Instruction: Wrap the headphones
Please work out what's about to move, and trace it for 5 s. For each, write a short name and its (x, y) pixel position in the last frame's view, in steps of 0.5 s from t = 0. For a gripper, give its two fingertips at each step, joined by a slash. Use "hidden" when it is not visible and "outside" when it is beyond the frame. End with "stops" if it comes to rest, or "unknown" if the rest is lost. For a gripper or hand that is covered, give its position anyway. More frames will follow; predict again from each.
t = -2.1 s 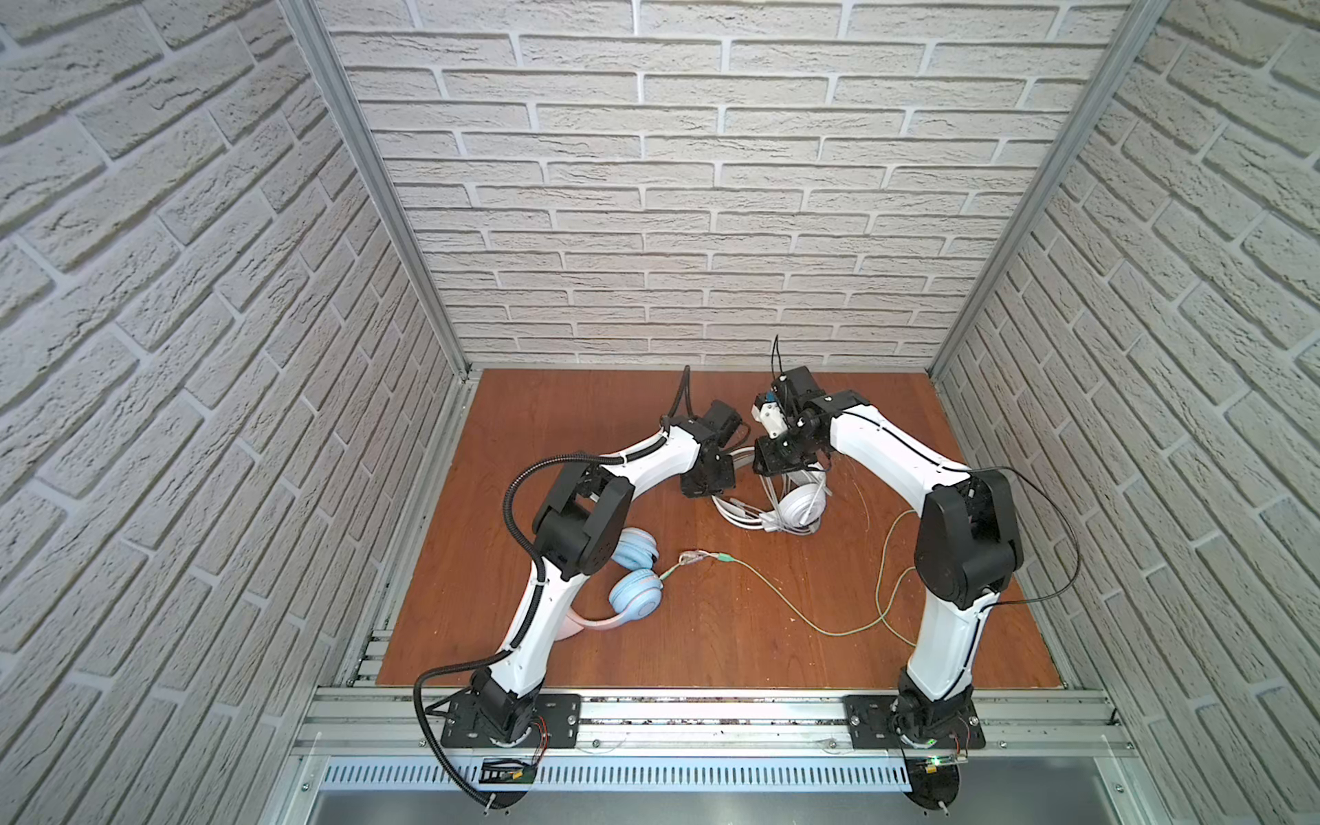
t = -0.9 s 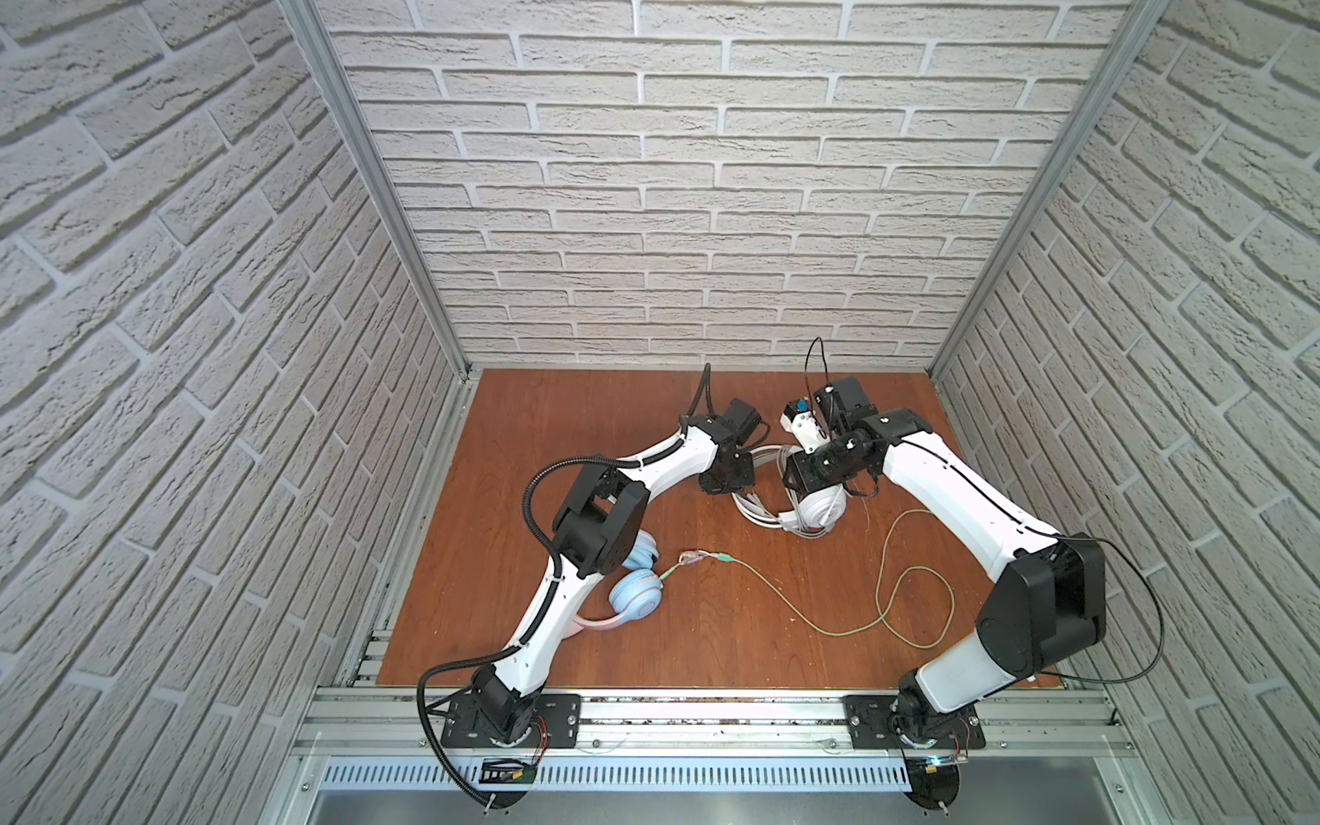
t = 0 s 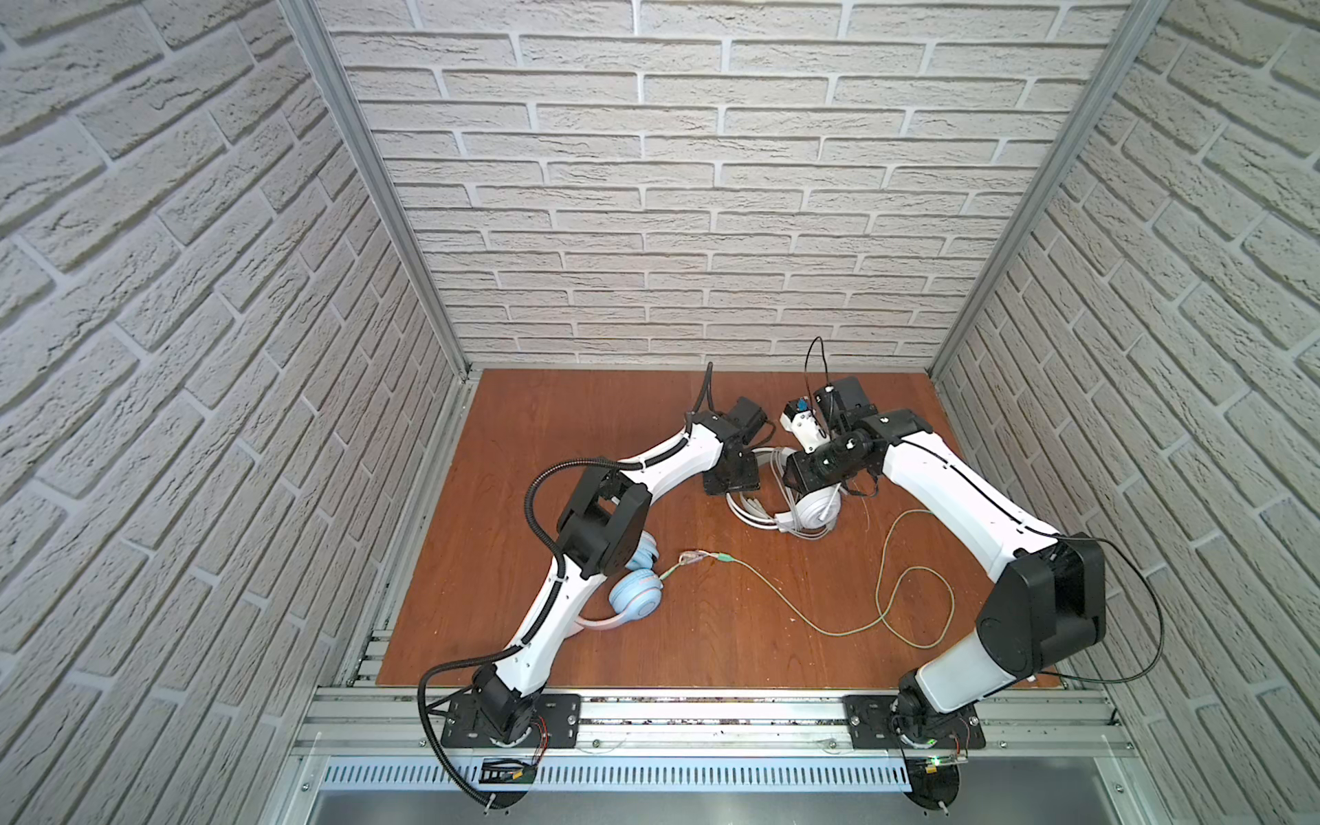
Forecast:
pink and blue cat-ear headphones: (610, 580) (610, 580) (610, 580) (610, 580) (610, 580) (615, 568) (615, 548) (609, 534) stops
left gripper: (720, 495)/(751, 491) (717, 471)/(734, 454) (714, 446)/(717, 418) (598, 534)/(618, 508) (553, 592)/(582, 570) (557, 591)/(577, 575) (560, 569)/(572, 558) (556, 549)/(568, 540) (557, 554)/(569, 545) (559, 558)/(570, 548) (560, 547)/(570, 537)
right gripper: (786, 481)/(796, 493) (779, 481)/(793, 498) (773, 481)/(790, 502) (755, 500)/(782, 523) (746, 520)/(776, 541) (748, 535)/(780, 554) (752, 549)/(784, 568) (753, 559)/(784, 577) (754, 558)/(784, 576) (756, 558)/(785, 577) (762, 567)/(789, 586)

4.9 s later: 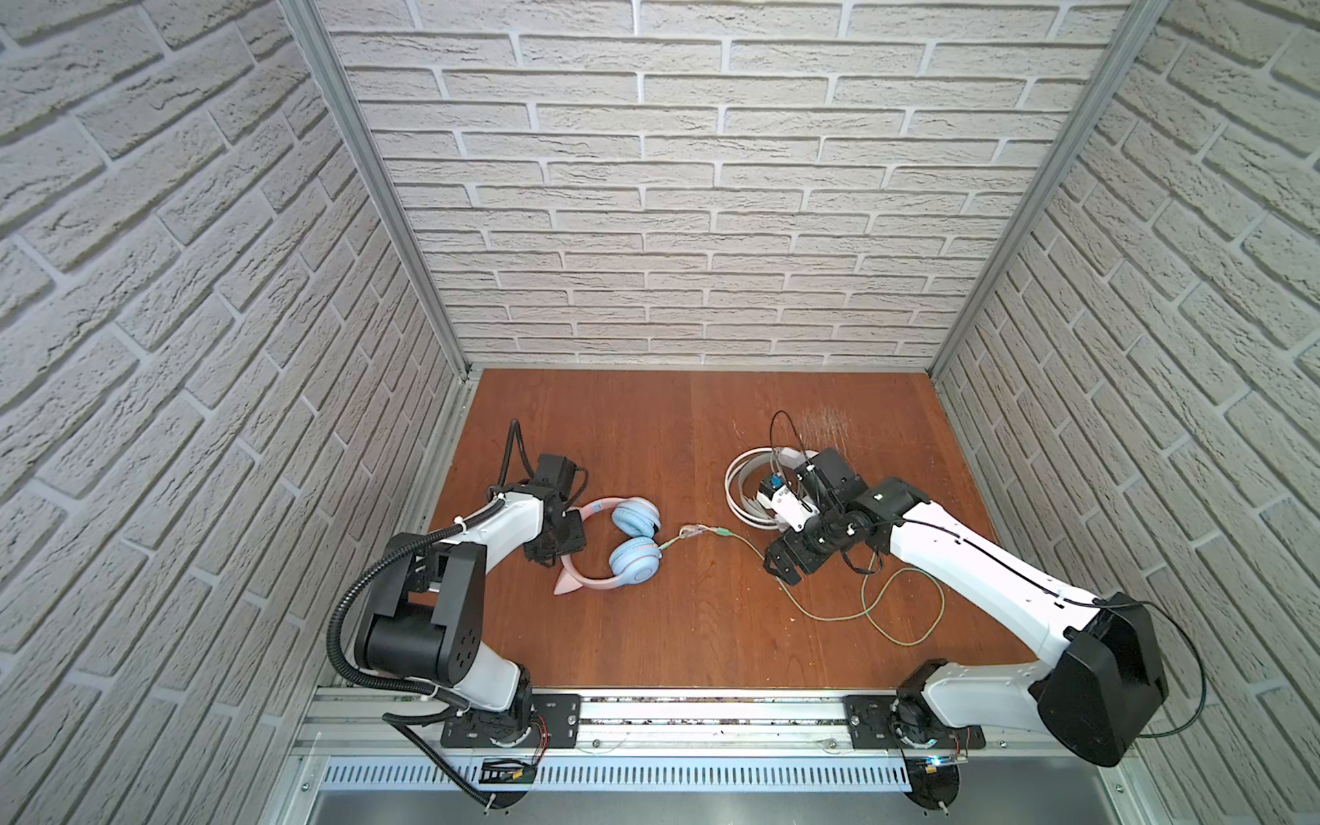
pink and blue cat-ear headphones: (610, 542) (605, 506) (597, 489) (584, 474) (559, 456) (557, 451) (560, 444) (562, 442) (591, 450) (623, 467) (638, 486)
green headphone cable: (841, 592) (836, 583) (831, 581) (821, 576) (792, 562) (779, 559) (773, 561) (765, 566) (755, 569) (750, 571) (744, 563)
left gripper: (561, 555)/(571, 544) (556, 518)/(566, 508) (545, 496)/(554, 486) (530, 478)/(538, 467) (502, 465)/(510, 455) (499, 461)/(507, 451) (501, 458)/(509, 448) (505, 460)/(514, 450) (539, 464)/(547, 453) (571, 474)/(581, 465) (588, 486)/(599, 478)
right gripper: (763, 565)/(790, 584) (759, 574)/(786, 593) (749, 578)/(773, 595) (740, 581)/(759, 597) (737, 588)/(752, 600) (727, 586)/(740, 598) (722, 589)/(733, 600) (716, 590)/(726, 599) (692, 580)/(702, 586) (679, 571)/(689, 575) (682, 546)/(692, 550)

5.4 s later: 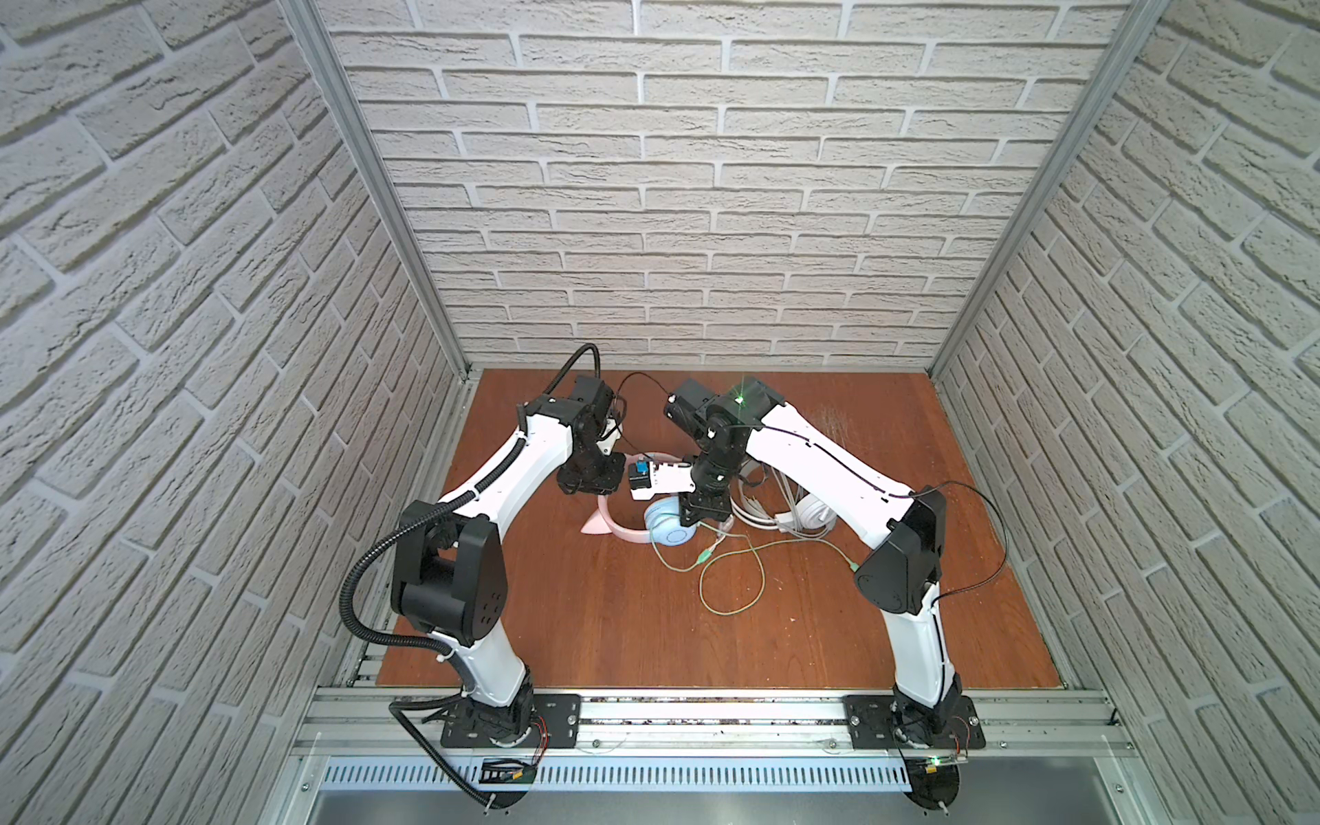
pink and blue cat-ear headphones: (648, 501) (652, 510) (656, 519) (660, 528) (660, 534) (656, 536) (655, 535) (653, 534) (648, 531) stops
green headphone cable: (738, 555) (733, 548) (728, 542) (724, 537) (728, 535) (730, 532) (730, 532) (729, 530) stops
right gripper: (687, 522)/(697, 526) (688, 507)/(699, 511) (690, 492)/(700, 496) (688, 482)/(699, 486) (677, 483)/(686, 489) (670, 487)/(678, 493) (671, 486)/(678, 492) (684, 471)/(690, 478) (715, 481)/(720, 489) (734, 505)/(738, 513) (728, 528)/(733, 537)

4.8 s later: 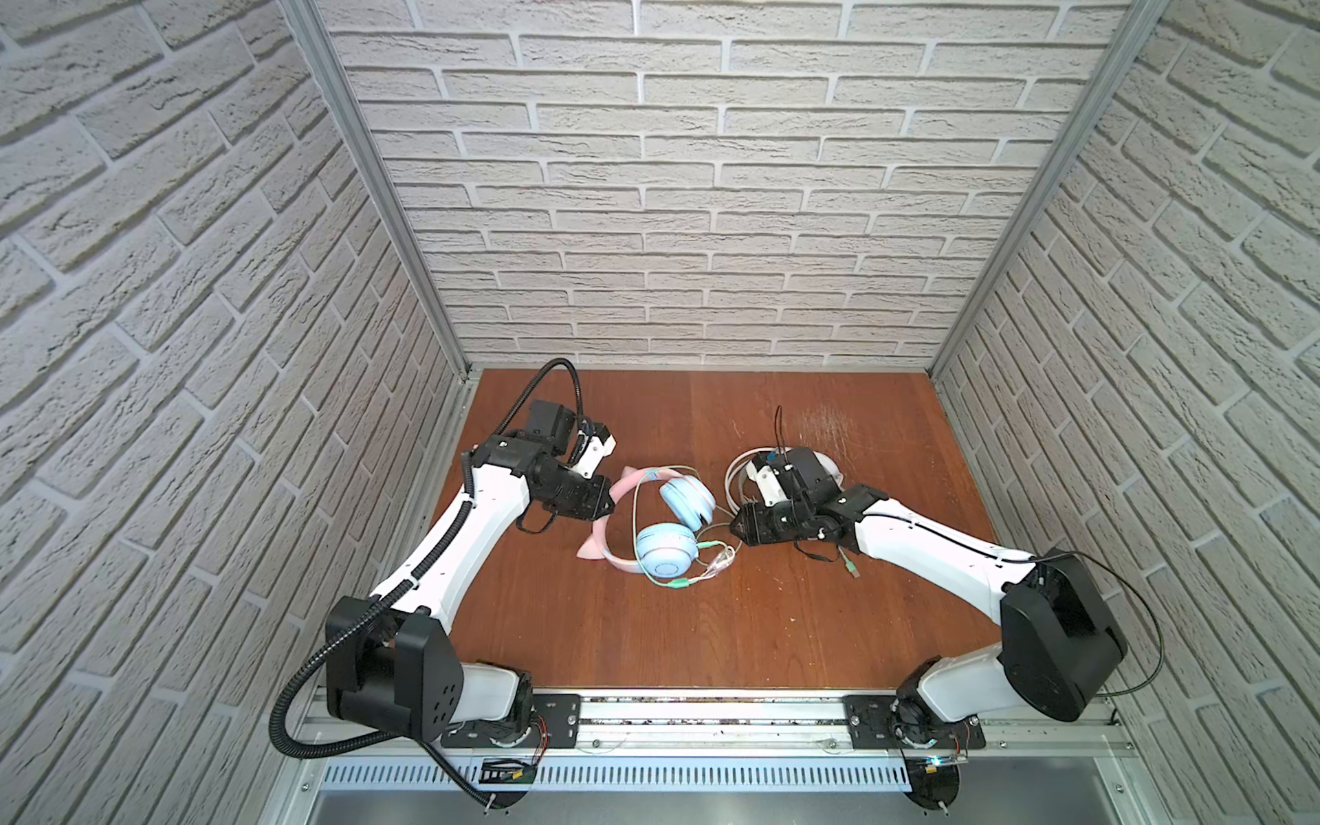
pink and blue cat-ear headphones: (650, 524) (648, 516) (643, 495) (621, 462) (613, 450) (602, 450) (604, 459) (630, 473) (637, 480) (646, 488) (651, 503)
green headphone cable: (720, 530) (716, 528) (709, 519) (701, 499) (697, 497) (683, 501) (681, 503) (697, 507) (698, 508) (701, 513) (705, 521)
left gripper: (600, 514)/(610, 505) (598, 509)/(608, 501) (593, 494)/(601, 484) (569, 474)/(575, 464) (561, 470)/(565, 460) (558, 475)/(560, 463) (559, 484)/(563, 472) (582, 489)/(591, 479) (593, 491)/(603, 483) (599, 493)/(612, 487) (602, 498)/(615, 493)
right gripper: (730, 526)/(734, 534) (726, 532)/(730, 540) (718, 541)/(724, 550) (720, 549)/(728, 559) (716, 565)/(724, 575) (697, 572)/(705, 581) (674, 575)/(684, 580) (682, 568)/(692, 572) (693, 555)/(704, 556) (697, 542)/(707, 542) (696, 532)/(706, 531)

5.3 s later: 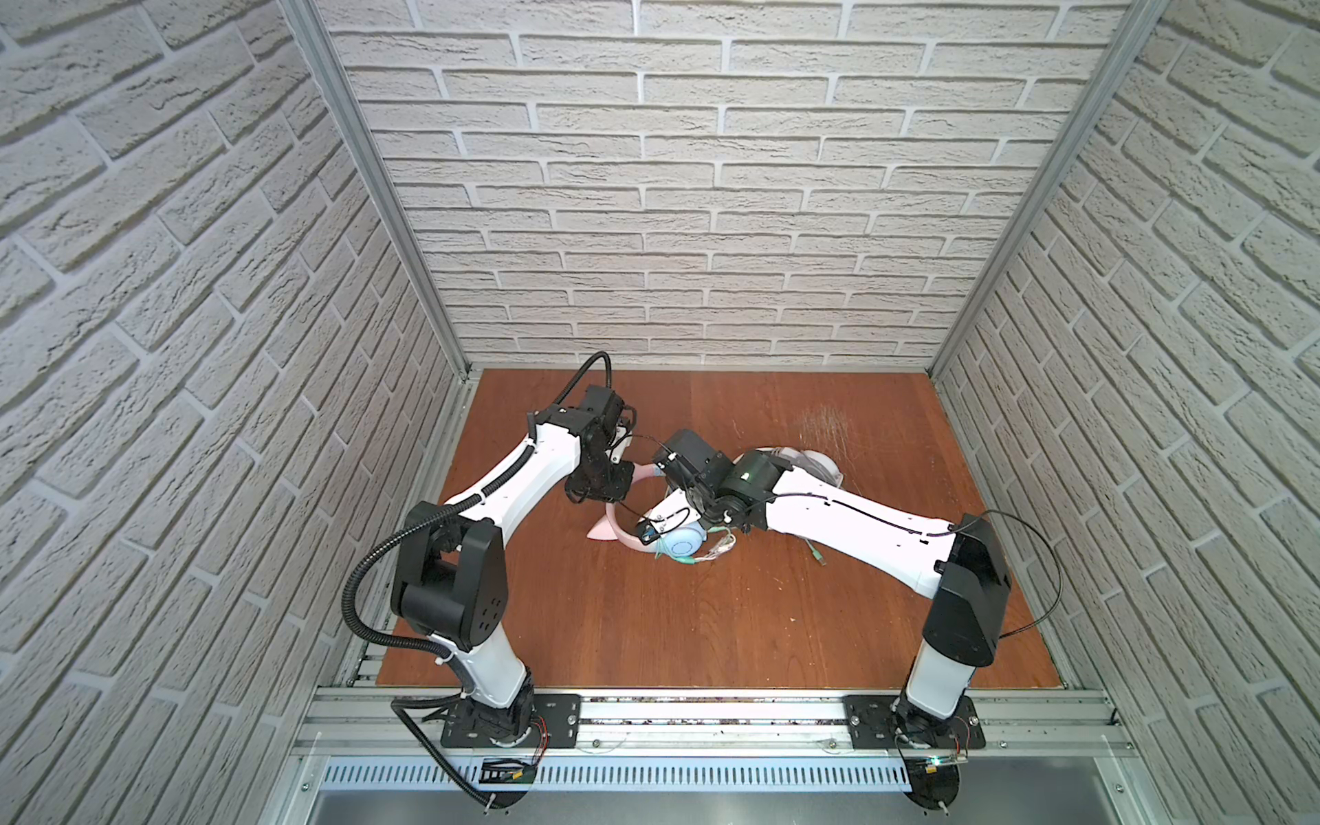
pink and blue cat-ear headphones: (654, 511) (655, 523) (656, 527) (654, 528) (649, 519) (644, 504) (639, 492) (634, 487) stops
green headphone cable: (707, 526) (702, 526) (699, 526) (694, 527) (691, 525) (688, 517) (678, 505) (669, 502) stops
left gripper: (604, 501)/(617, 497) (607, 508)/(620, 502) (607, 512)/(620, 505) (602, 515)/(614, 507) (597, 511)/(609, 503) (595, 501)/(604, 492) (591, 491)/(599, 481) (585, 489)/(594, 478) stops
right gripper: (695, 526)/(705, 524) (694, 509)/(704, 508) (695, 494)/(705, 496) (699, 487)/(709, 491) (704, 498)/(712, 505) (708, 520)/(716, 526) (706, 540)/(715, 548) (705, 553)/(713, 559) stops

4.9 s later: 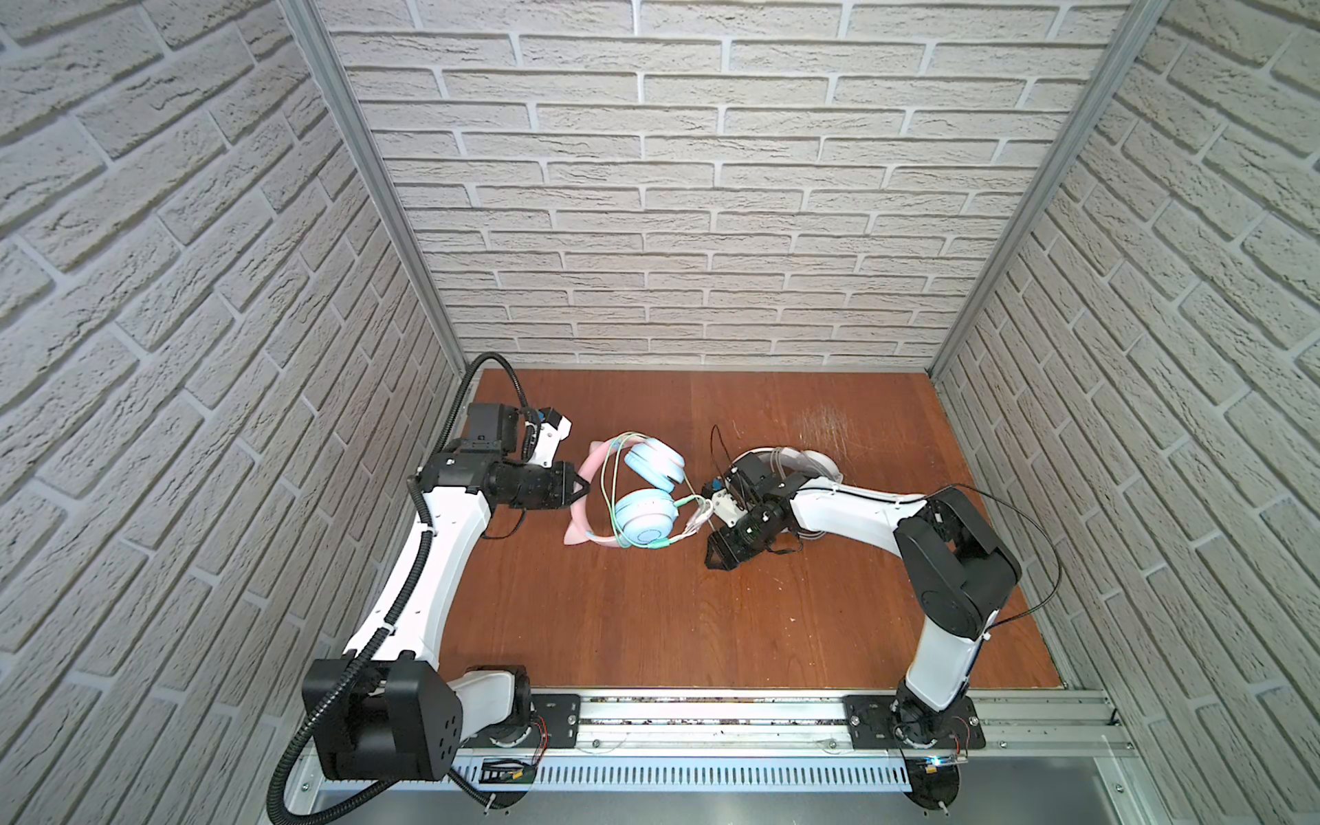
pink and blue cat-ear headphones: (627, 491) (625, 497) (617, 496) (614, 495) (610, 493) (608, 491) (607, 489) (602, 481) (598, 471) (619, 472) (644, 473)
green headphone cable: (664, 503) (660, 509) (653, 508) (652, 506) (650, 503) (650, 501) (650, 499) (649, 491) (648, 480) (662, 483) (680, 488)
left gripper: (580, 493)/(588, 485) (575, 499)/(584, 491) (567, 499)/(575, 490) (564, 499)/(571, 489) (563, 497)/(569, 487) (560, 497)/(567, 487) (558, 496)/(564, 486) (553, 494)/(558, 483) (549, 489)/(553, 479) (572, 490)/(577, 479) (599, 490)/(606, 480)
right gripper: (707, 561)/(716, 567) (697, 551)/(705, 559) (704, 554)/(713, 562) (710, 556)/(718, 565) (711, 561)/(719, 569) (722, 564)/(730, 572) (730, 575)/(738, 583) (736, 583)/(745, 591) (739, 586)/(749, 594) (729, 579)/(740, 586) (719, 572)/(729, 577)

